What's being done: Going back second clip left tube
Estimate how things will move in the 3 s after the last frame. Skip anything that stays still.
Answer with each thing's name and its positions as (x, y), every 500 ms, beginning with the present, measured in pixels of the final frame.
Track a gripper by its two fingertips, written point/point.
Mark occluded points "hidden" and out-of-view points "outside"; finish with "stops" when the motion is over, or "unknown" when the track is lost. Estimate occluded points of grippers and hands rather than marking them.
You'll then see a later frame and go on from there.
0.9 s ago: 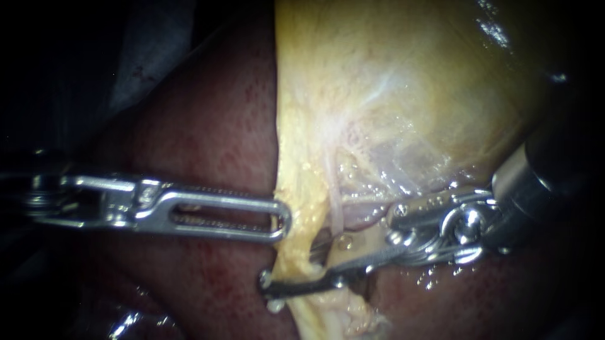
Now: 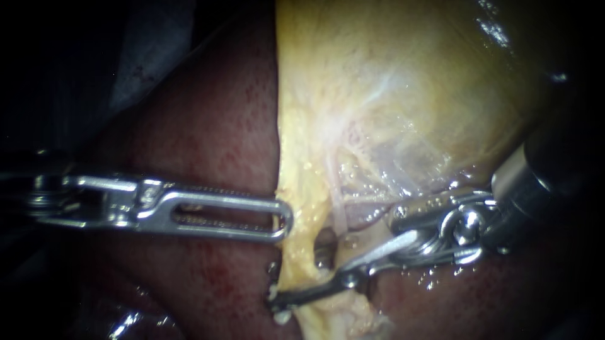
white surgical clip: (303, 284) (306, 282) (308, 280) (308, 281) (309, 281) (313, 284) (319, 293)
yellowish duct tube: (302, 253) (303, 253) (305, 253) (305, 253) (307, 253) (312, 254) (325, 259)
left gripper: (292, 221)/(287, 217) (292, 221)/(287, 217) (292, 220)/(287, 217) (293, 220)/(288, 217) (296, 219)/(291, 216) (304, 219)/(298, 218) (320, 229)/(315, 229)
right gripper: (270, 304)/(273, 269) (268, 311)/(275, 262) (285, 306)/(297, 252) (356, 274)/(347, 212) (423, 227)/(418, 166) (448, 219)/(444, 154) (448, 220)/(444, 155)

